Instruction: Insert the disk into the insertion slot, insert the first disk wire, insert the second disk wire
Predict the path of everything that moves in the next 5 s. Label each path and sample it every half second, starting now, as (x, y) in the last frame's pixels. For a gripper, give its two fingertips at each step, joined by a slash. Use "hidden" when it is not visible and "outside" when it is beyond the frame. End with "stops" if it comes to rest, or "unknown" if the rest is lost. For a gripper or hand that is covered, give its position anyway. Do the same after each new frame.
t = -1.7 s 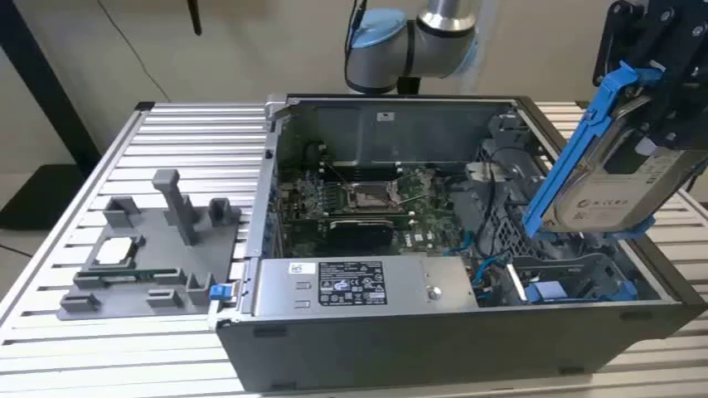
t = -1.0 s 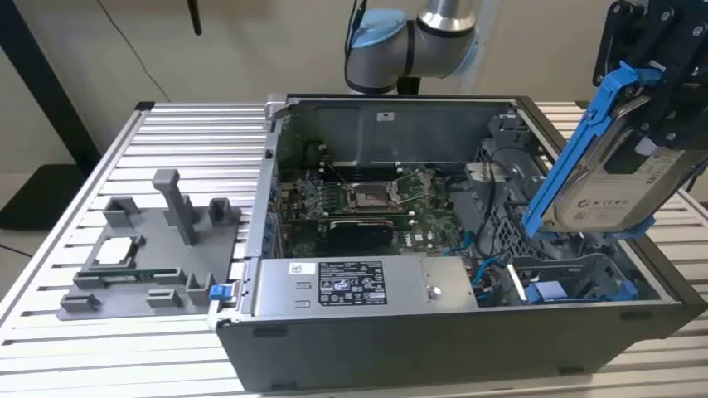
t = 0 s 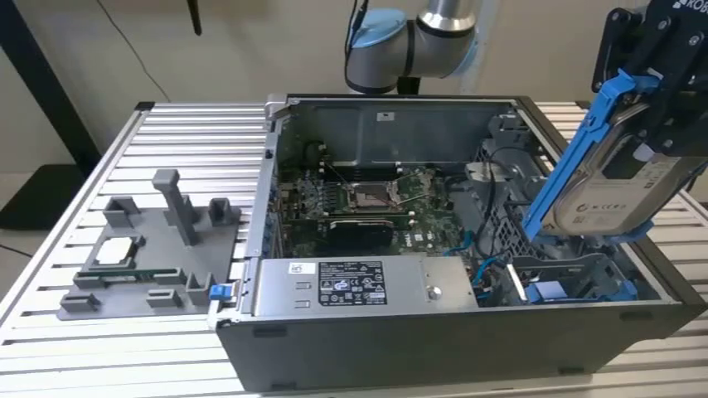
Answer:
hard disk in blue caddy: (624, 167) (622, 171) (622, 172) (622, 172) (620, 174) (617, 179) (612, 186) (610, 194) (609, 201) (608, 208) (606, 213)
gripper: (606, 166)/(606, 166) (604, 170)/(604, 170) (603, 171)/(603, 171) (603, 171)/(603, 171) (602, 172)/(602, 172) (599, 176)/(599, 176) (595, 184)/(595, 184) (593, 191)/(593, 191) (592, 198)/(592, 198) (591, 204)/(591, 204) (591, 209)/(591, 209)

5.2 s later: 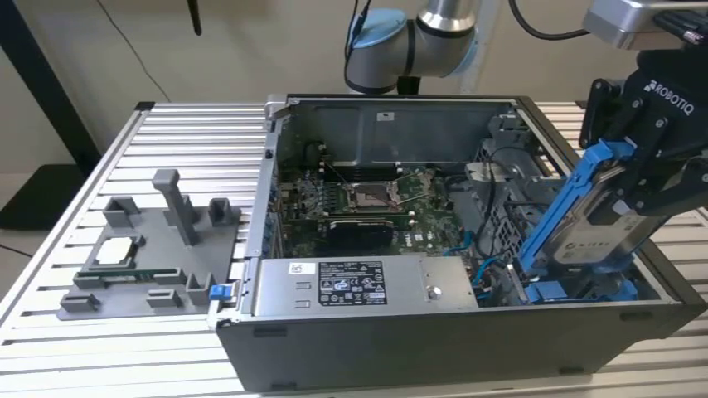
hard disk in blue caddy: (605, 216) (603, 220) (601, 225) (597, 230) (594, 234) (591, 239) (584, 249) (580, 256) stops
gripper: (591, 211)/(591, 211) (590, 216)/(590, 216) (588, 221)/(588, 221) (583, 223)/(583, 223) (578, 228)/(578, 228) (574, 234)/(574, 234) (573, 235)/(573, 235) (573, 235)/(573, 235) (573, 235)/(573, 235) (573, 235)/(573, 235) (559, 194)/(606, 263)

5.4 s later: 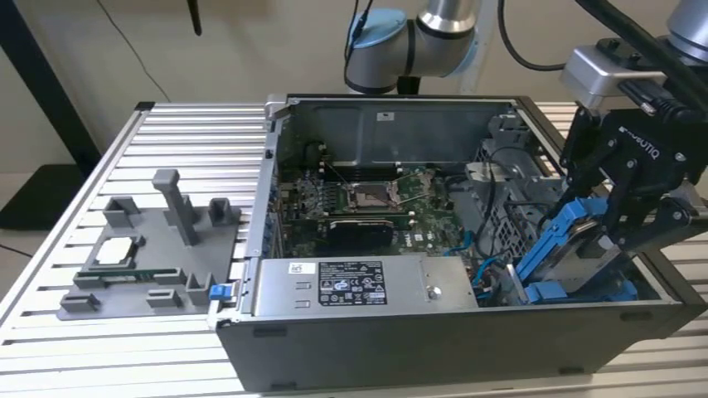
hard disk in blue caddy: (581, 256) (580, 255) (578, 253) (578, 253) (565, 273) (549, 297) stops
gripper: (564, 209)/(593, 252) (571, 232)/(571, 232) (569, 231)/(569, 231) (569, 231)/(569, 231) (568, 231)/(568, 231) (555, 190)/(600, 258) (559, 184)/(605, 252) (557, 178)/(603, 245) (552, 173)/(595, 237) (549, 169)/(591, 232) (549, 170)/(591, 231)

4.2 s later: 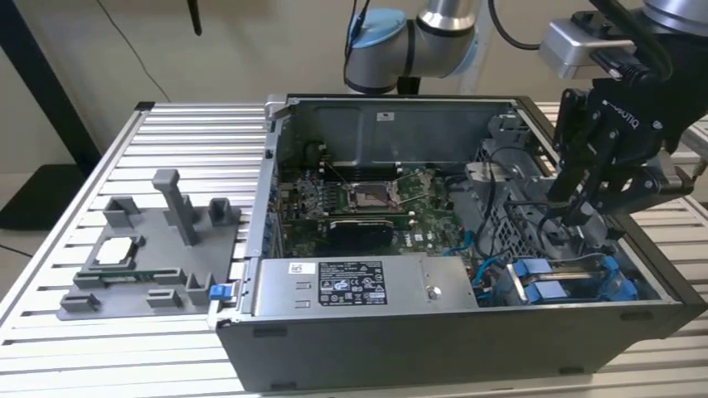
gripper: (550, 171)/(593, 234) (549, 169)/(592, 230) (547, 171)/(590, 232) (544, 173)/(586, 233) (543, 173)/(586, 233) (543, 173)/(586, 233) (558, 209)/(558, 209) stops

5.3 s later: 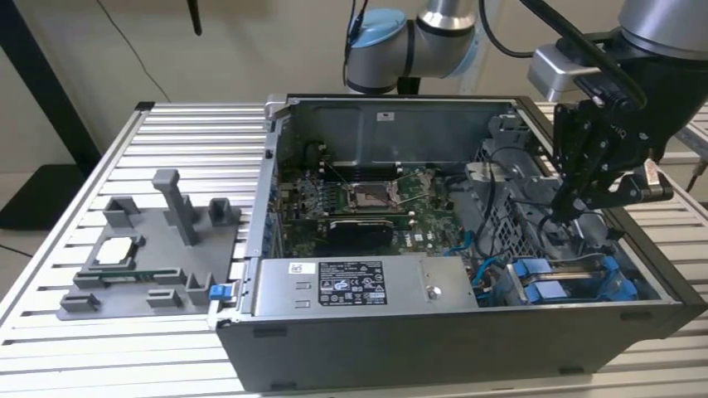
gripper: (563, 211)/(563, 211) (566, 212)/(566, 212) (568, 215)/(568, 215) (573, 220)/(573, 220) (582, 227)/(582, 227) (587, 234)/(587, 234) (590, 237)/(590, 237) stops

